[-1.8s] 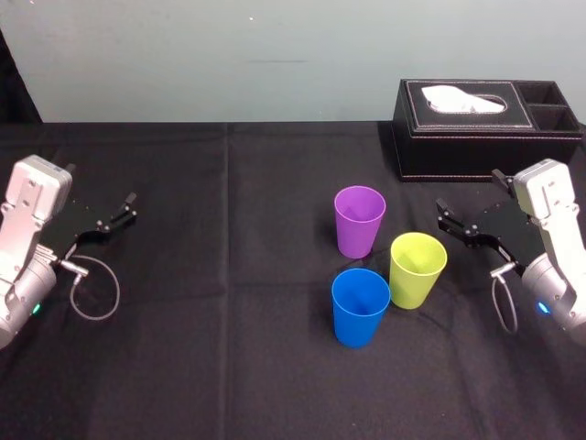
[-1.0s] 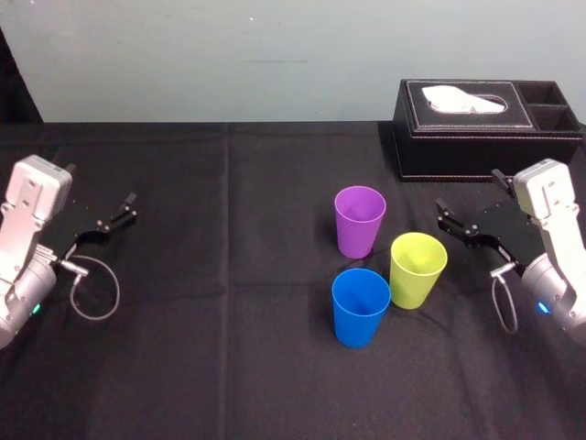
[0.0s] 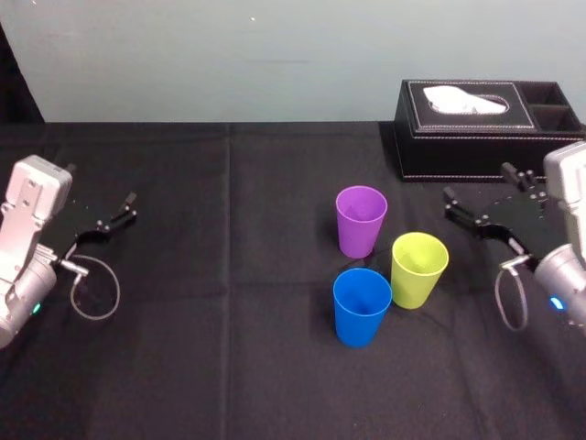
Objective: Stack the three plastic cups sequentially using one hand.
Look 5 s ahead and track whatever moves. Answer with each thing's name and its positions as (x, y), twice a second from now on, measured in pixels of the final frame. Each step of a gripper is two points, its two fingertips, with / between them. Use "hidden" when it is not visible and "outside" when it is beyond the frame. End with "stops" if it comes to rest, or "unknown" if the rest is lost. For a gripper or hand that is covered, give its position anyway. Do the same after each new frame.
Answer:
lime green plastic cup: (417, 269) (417, 269) (417, 269) (417, 269) (417, 269) (417, 269) (417, 269) (417, 269) (416, 269) (416, 251) (409, 208)
robot's right gripper: (449, 190)/(502, 169) (483, 232)/(533, 207) (460, 296)/(501, 259) (427, 309)/(467, 275) (412, 298)/(454, 268) (397, 290)/(439, 260) (389, 283)/(433, 256) (386, 277)/(430, 251) (390, 274)/(426, 254) (392, 262)/(424, 243) (386, 206)/(419, 187)

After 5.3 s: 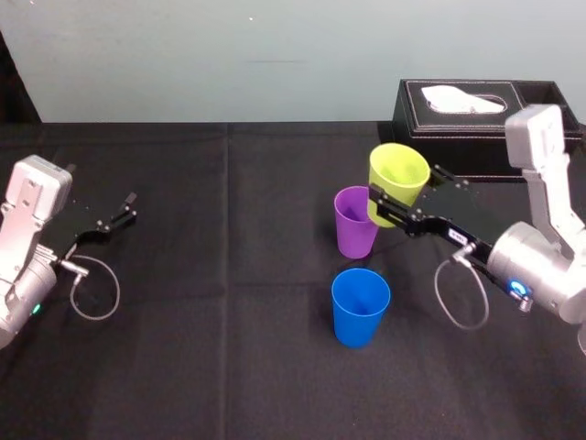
lime green plastic cup: (396, 183) (379, 164) (372, 168) (367, 172) (365, 178) (360, 215) stops
robot's right gripper: (371, 187)/(405, 168) (354, 168)/(388, 149) (346, 168)/(378, 150) (344, 175)/(377, 157) (343, 181)/(375, 163) (339, 183)/(381, 159) (347, 183)/(390, 156) (397, 222)/(432, 188) (417, 290)/(440, 245) (404, 337)/(419, 285) (381, 339)/(399, 291)

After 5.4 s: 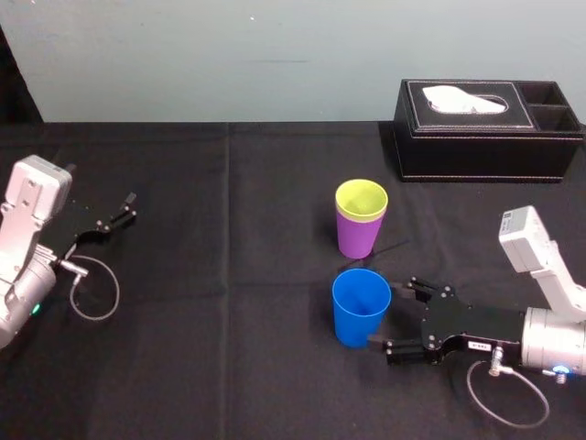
blue plastic cup: (360, 307) (360, 307) (360, 307) (360, 306) (362, 291) (360, 214) (359, 171) (364, 167) (367, 175) (365, 191) (361, 207)
robot's right gripper: (366, 339)/(385, 293) (349, 332)/(369, 286) (339, 329)/(360, 284) (341, 324)/(358, 288) (343, 307)/(359, 274) (337, 227)/(358, 197) (337, 183)/(361, 157) (341, 175)/(367, 152) (345, 185)/(371, 163) (346, 192)/(371, 170) (341, 197)/(377, 166)

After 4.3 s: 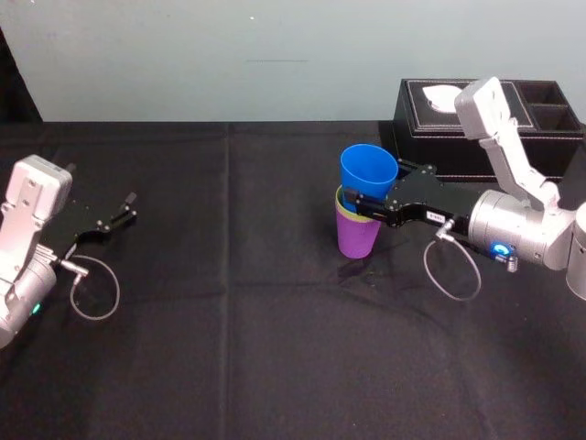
blue plastic cup: (367, 181) (362, 205) stops
robot's right gripper: (346, 191)/(371, 169) (343, 195)/(375, 167) (352, 185)/(390, 156) (389, 154)/(436, 137) (415, 144)/(470, 137) (426, 144)/(483, 138) stops

